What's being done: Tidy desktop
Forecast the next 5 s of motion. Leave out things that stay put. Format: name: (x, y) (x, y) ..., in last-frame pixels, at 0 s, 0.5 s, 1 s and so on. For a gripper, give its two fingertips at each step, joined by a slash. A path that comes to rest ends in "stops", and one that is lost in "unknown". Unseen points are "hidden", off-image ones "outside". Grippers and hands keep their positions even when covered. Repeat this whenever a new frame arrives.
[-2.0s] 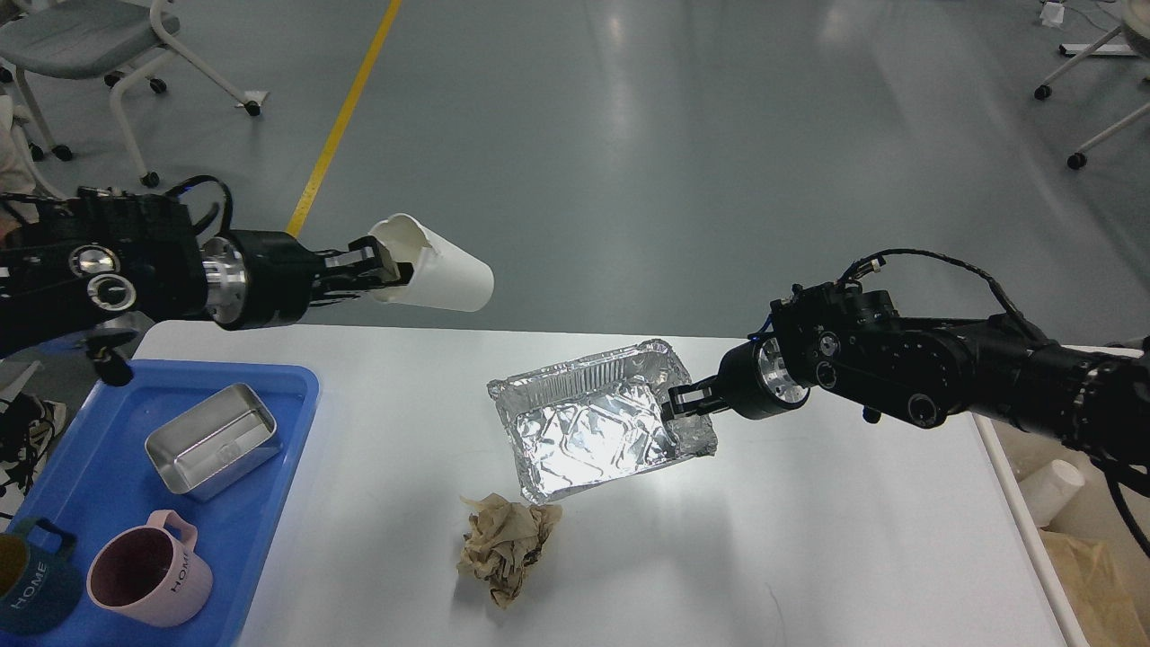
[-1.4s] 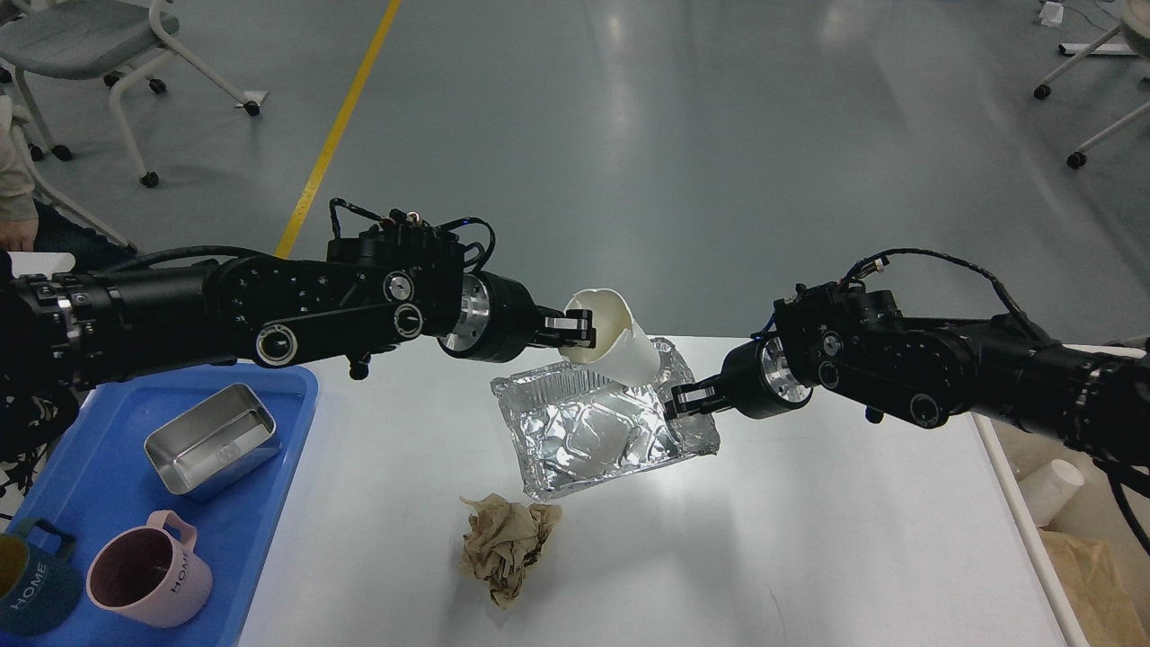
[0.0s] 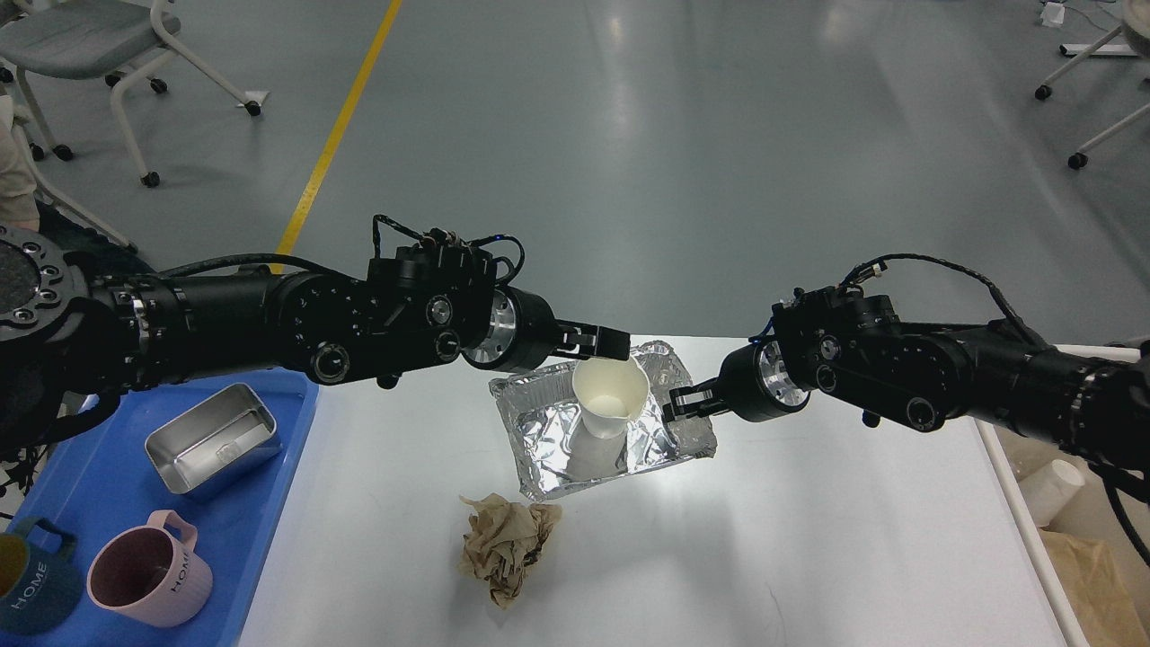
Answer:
white paper cup: (609, 399) (625, 400) (639, 393) (644, 388) (645, 385) (647, 385) (647, 386) (647, 383) (647, 383) (647, 389) (648, 392)
aluminium foil tray: (602, 419) (615, 422) (625, 413) stops
crumpled brown paper: (507, 546) (507, 546) (507, 546) (507, 546) (507, 546) (507, 546) (507, 546) (513, 546) (520, 552) (496, 538) (317, 464)
robot's left gripper: (625, 348)/(565, 342) (537, 271)/(479, 282) (307, 272)/(252, 303) (96, 334)/(46, 384) (158, 340)/(109, 386) (394, 401)/(344, 432) (460, 489)/(405, 507) (509, 526)/(452, 525) (528, 562)/(520, 561) (509, 545)/(509, 545) (320, 473)/(320, 473)
robot's right gripper: (662, 413)/(662, 413) (673, 422)/(673, 422) (681, 418)/(681, 418) (688, 411)/(688, 411) (685, 411)/(685, 411) (685, 408)/(685, 408) (683, 409)/(683, 409) (683, 406)/(683, 406) (681, 407)/(681, 407) (681, 410)/(681, 410) (672, 413)/(672, 413)

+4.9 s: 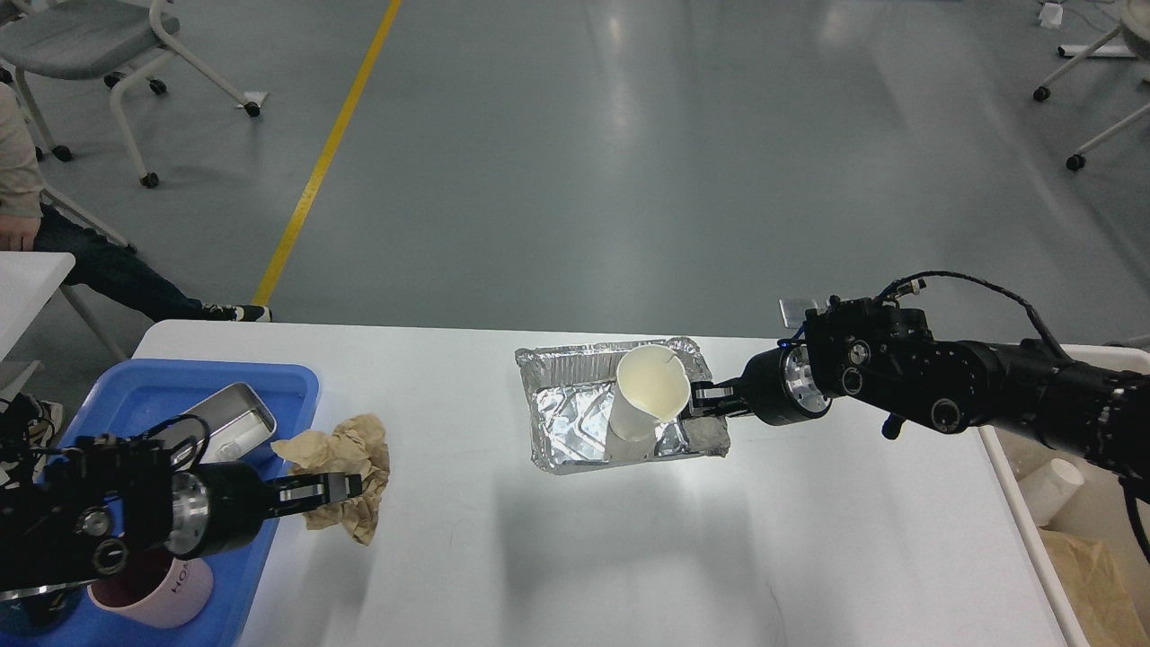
white paper cup: (649, 392) (643, 395) (633, 394) (626, 395) (625, 395) (629, 394) (634, 392) (701, 357) (861, 323) (1058, 315) hidden
aluminium foil tray: (622, 406) (616, 410) (606, 408) (602, 408) (602, 408) (603, 405) (604, 401) (668, 361) (826, 319) (1013, 304) (1127, 326)
crumpled brown paper: (341, 473) (211, 425) (198, 340) (403, 309) (505, 353) (536, 376) (559, 391) (631, 348) (805, 295) (1005, 273) (1128, 318)
robot's left gripper: (343, 480)/(343, 480) (224, 434)/(224, 434) (197, 345)/(197, 345) (450, 309)/(449, 309) (523, 370)/(512, 370) (593, 363)/(537, 366) (548, 292)/(496, 317) (393, 180)/(396, 247) (254, 186)/(310, 244) (234, 234)/(301, 280) (241, 232)/(311, 274)
robot's right gripper: (675, 412)/(675, 412) (673, 414)/(673, 414) (663, 413)/(663, 413) (659, 411)/(659, 411) (658, 411)/(658, 411) (659, 407)/(659, 407) (664, 404)/(664, 404) (685, 373)/(685, 373) (805, 335)/(805, 335) (1056, 360)/(1056, 360) outside

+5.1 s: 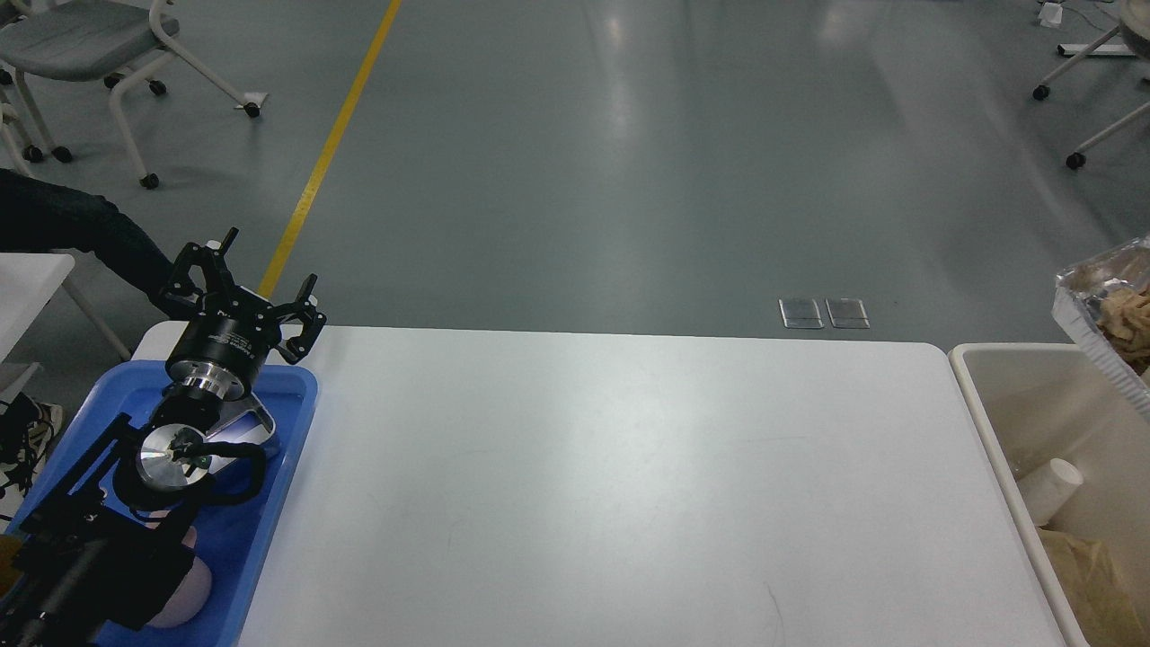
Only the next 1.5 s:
aluminium foil tray: (1139, 329) (1043, 477) (1046, 483) hidden
crumpled brown paper: (1141, 323) (1041, 452) (1042, 460) hidden
robot's left gripper: (244, 234)/(313, 276) (250, 246)/(318, 287) (235, 251)/(304, 292) (224, 260)/(295, 300)
robot's right gripper: outside outside (1043, 130)/(1014, 203) (893, 148)/(826, 198)

